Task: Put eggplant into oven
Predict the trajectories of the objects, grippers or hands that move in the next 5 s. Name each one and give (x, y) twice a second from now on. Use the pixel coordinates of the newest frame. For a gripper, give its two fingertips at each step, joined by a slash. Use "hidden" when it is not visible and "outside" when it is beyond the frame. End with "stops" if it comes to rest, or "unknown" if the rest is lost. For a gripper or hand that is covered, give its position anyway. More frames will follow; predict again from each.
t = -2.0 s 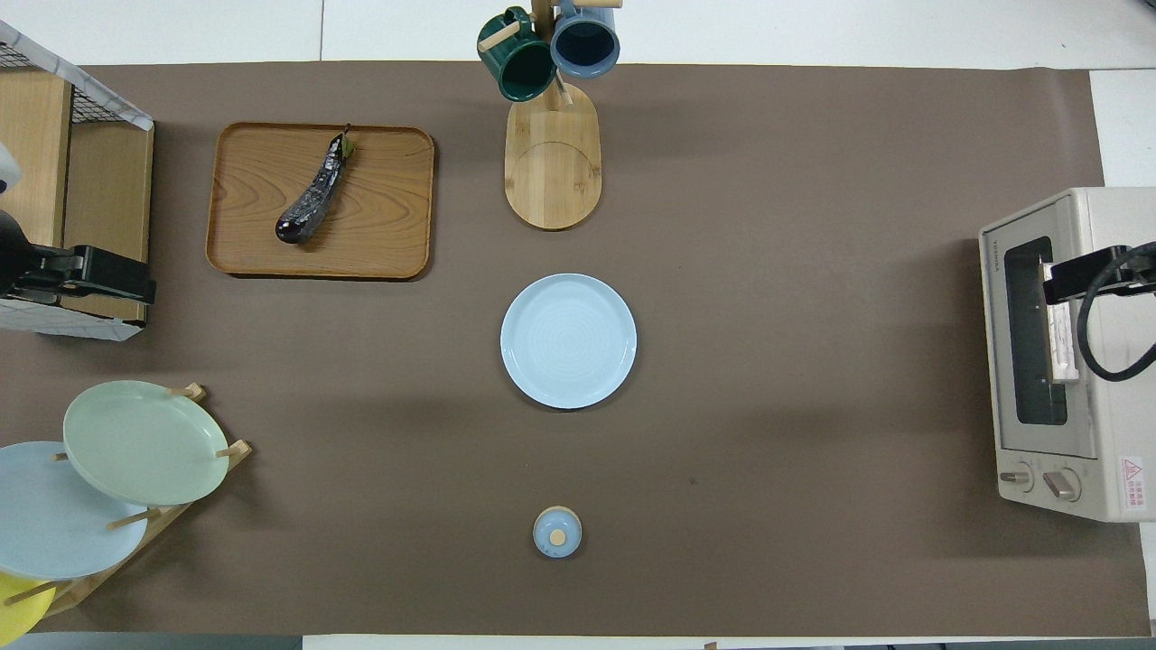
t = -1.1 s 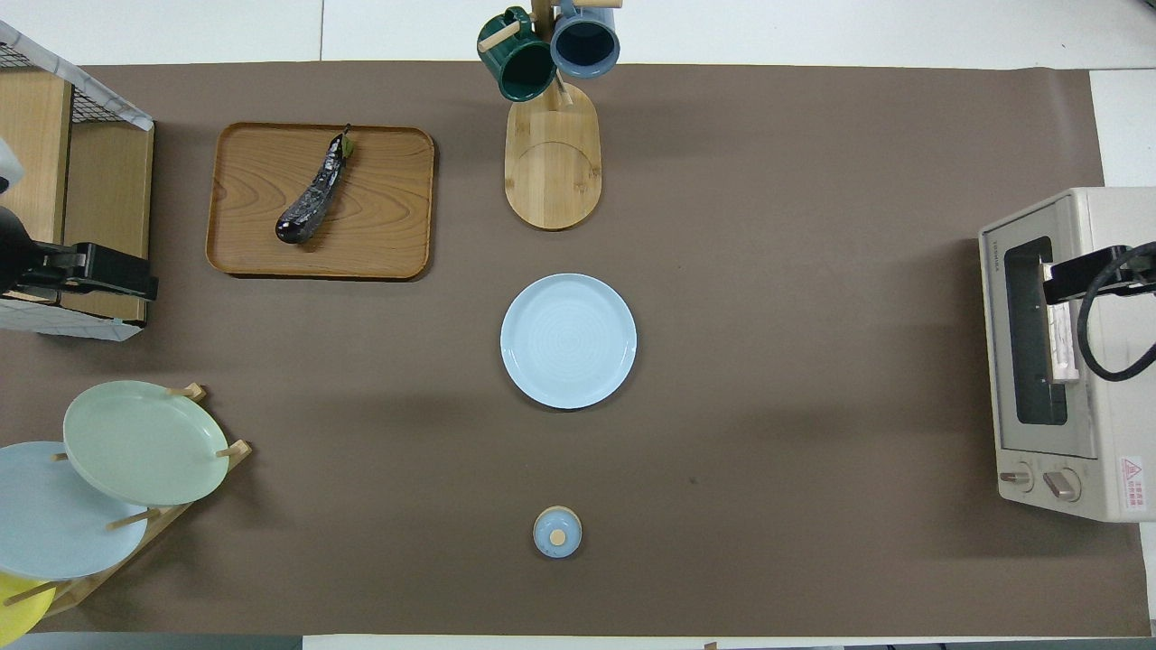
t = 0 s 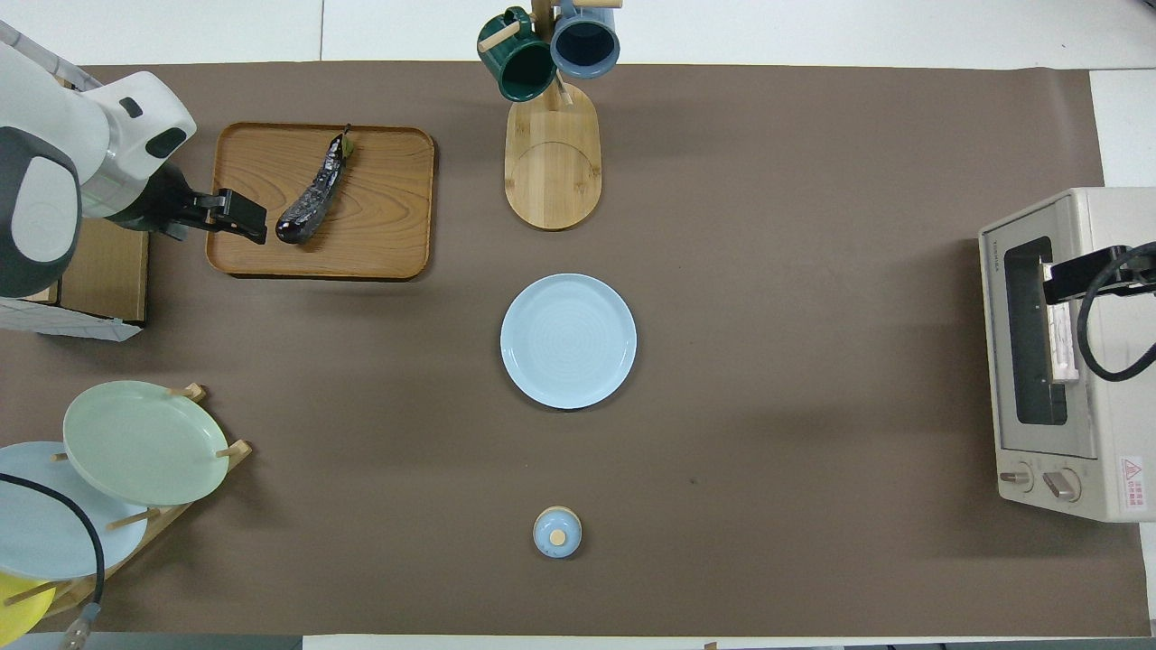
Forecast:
dark purple eggplant: (314, 191) (314, 191) (314, 191) (314, 191) (316, 190) (310, 188) (391, 251) (522, 322) (571, 341) stops
oven door with glass window: (1037, 329) (1037, 329) (1037, 329) (1037, 329) (1037, 329) (1037, 329) (1037, 329) (1037, 329) (1036, 329) (1026, 329) (996, 329)
robot's left gripper: (255, 232)/(180, 230) (311, 224)/(249, 213) (324, 219)/(266, 201) (327, 227)/(271, 206) (317, 225)/(287, 213) (311, 222)/(284, 214) (374, 280)/(343, 276) (546, 364)/(516, 360) (588, 376)/(560, 373) (595, 373)/(547, 367) (483, 297)/(415, 297)
robot's right gripper: (1154, 285)/(1055, 292) (1154, 285)/(1055, 292) (1154, 285)/(1055, 292) outside/(1060, 292) (1125, 288)/(1067, 291) (1059, 310)/(1058, 310) (1054, 317)/(1053, 317) (1054, 317)/(1053, 318) (1055, 318)/(1055, 318) (1034, 318)/(1033, 318) (966, 319)/(966, 319)

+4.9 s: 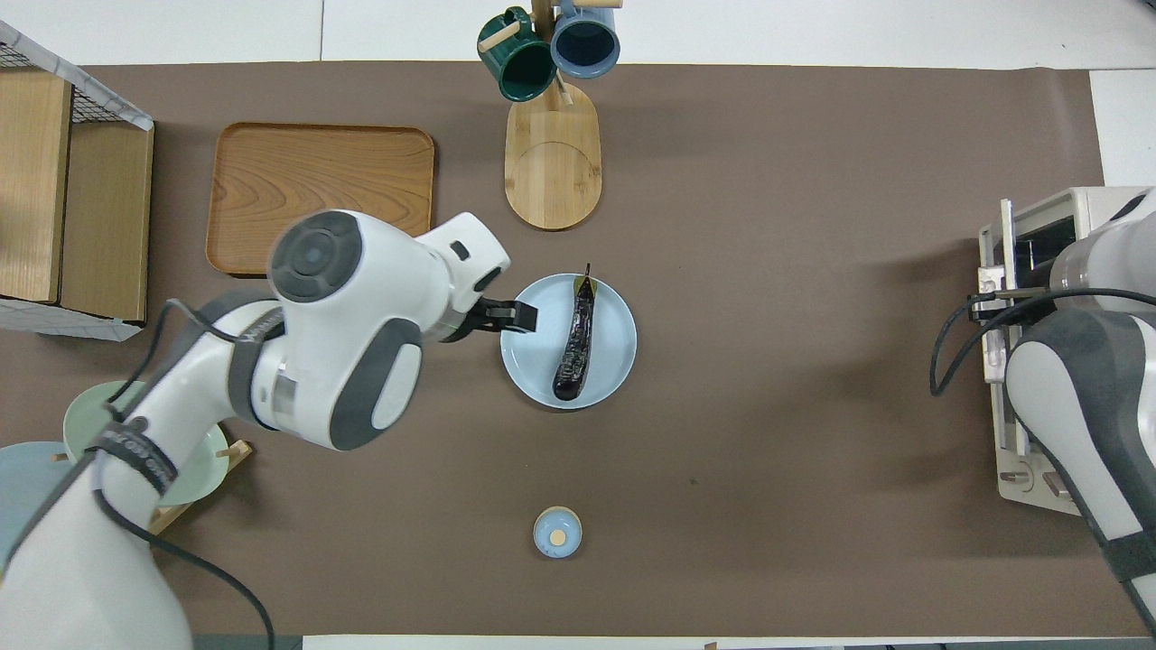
dark purple eggplant: (576, 339) (576, 339) (576, 339) (576, 339) (576, 339) (576, 339) (576, 339) (576, 339) (593, 334) (653, 343) hidden
light blue plate: (569, 339) (569, 339) (569, 339) (569, 339) (569, 339) (569, 339) (569, 339) (569, 339) (583, 337) (644, 343) (840, 320)
oven door with glass window: (1002, 329) (977, 332) (951, 336) (937, 338) stops
robot's left gripper: (525, 321)/(458, 318) (348, 245)/(279, 251) (236, 237)/(154, 239) (172, 286)/(78, 286) (152, 286)/(55, 286) (159, 289)/(64, 288) (148, 287)/(52, 288) (143, 287)/(48, 289) (138, 287)/(43, 289) (139, 287)/(44, 289) (148, 288)/(53, 288)
robot's right gripper: (987, 318)/(987, 319) (902, 310)/(902, 310) (864, 304)/(863, 304) (794, 261)/(793, 261) (591, 270)/(577, 268) (508, 311)/(489, 311) (508, 320)/(489, 320) (512, 328)/(495, 329) (511, 339)/(508, 339) (564, 344)/(563, 344) (752, 295)/(750, 295)

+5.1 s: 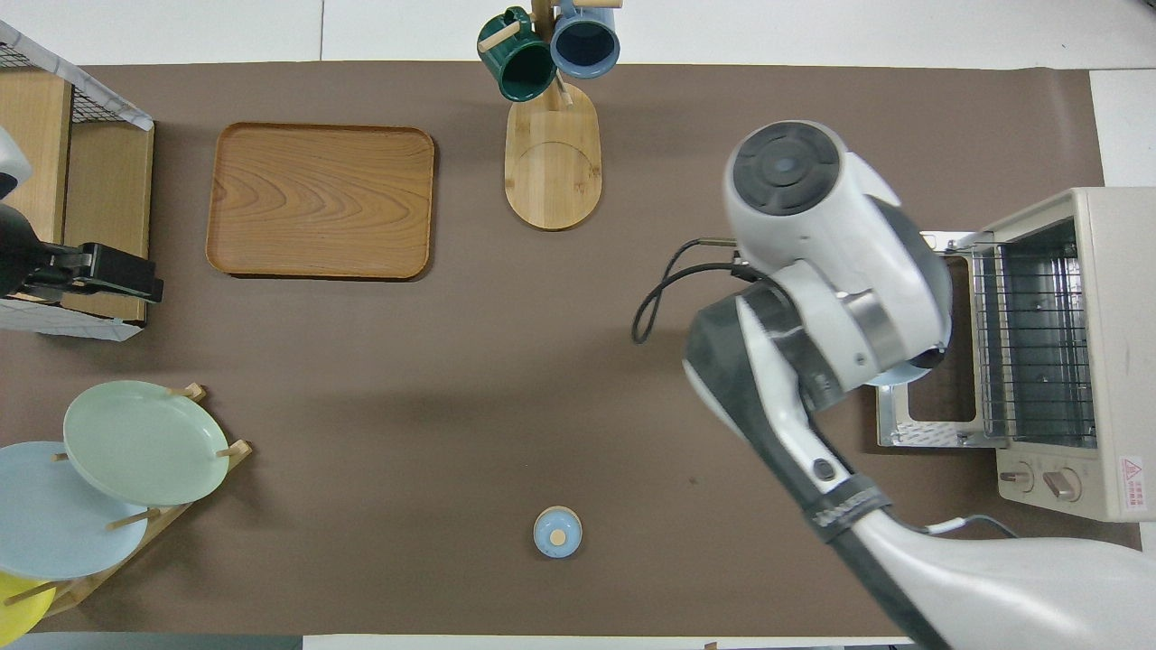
light blue plate: (878, 314) (969, 331) (1042, 338) hidden (1039, 341) (1035, 341) (1035, 341) (1036, 341) (1056, 341) hidden hidden
oven door with glass window: (937, 338) (937, 338) (937, 338) (937, 338) (937, 338) (937, 338) (937, 338) (938, 337) (957, 332) (1025, 329) (1037, 329)
robot's right gripper: (799, 288)/(797, 288) (893, 305)/(891, 304) (956, 318)/(954, 318) (972, 321)/(967, 320) (952, 300)/(922, 296) (834, 288)/(832, 287) (839, 316)/(838, 316) (865, 323)/(864, 323) (942, 292)/(938, 292) (1018, 290)/(1003, 290) (1050, 297)/(1027, 298)

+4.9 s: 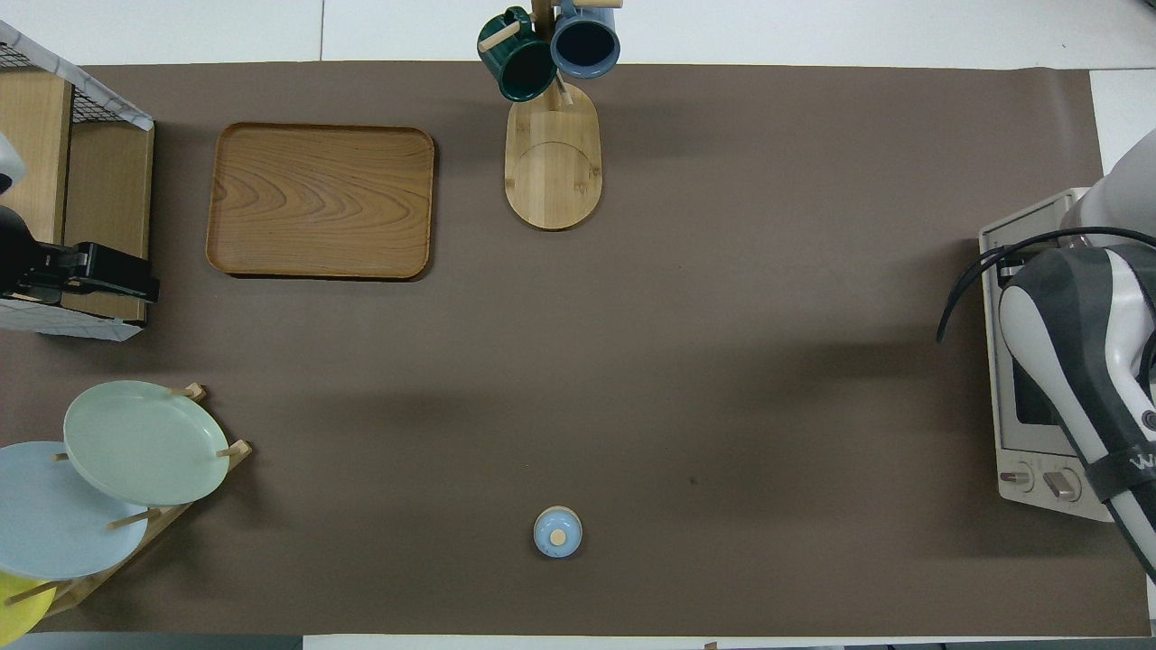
robot's right gripper: (1050, 297)/(1027, 297) (1050, 288)/(1025, 288) (1063, 272)/(1022, 271) (1134, 301)/(1039, 294) outside/(1078, 310) outside/(1091, 303) outside/(1082, 306) outside/(1081, 300) outside/(1087, 304) outside/(1090, 296) outside/(1107, 295)

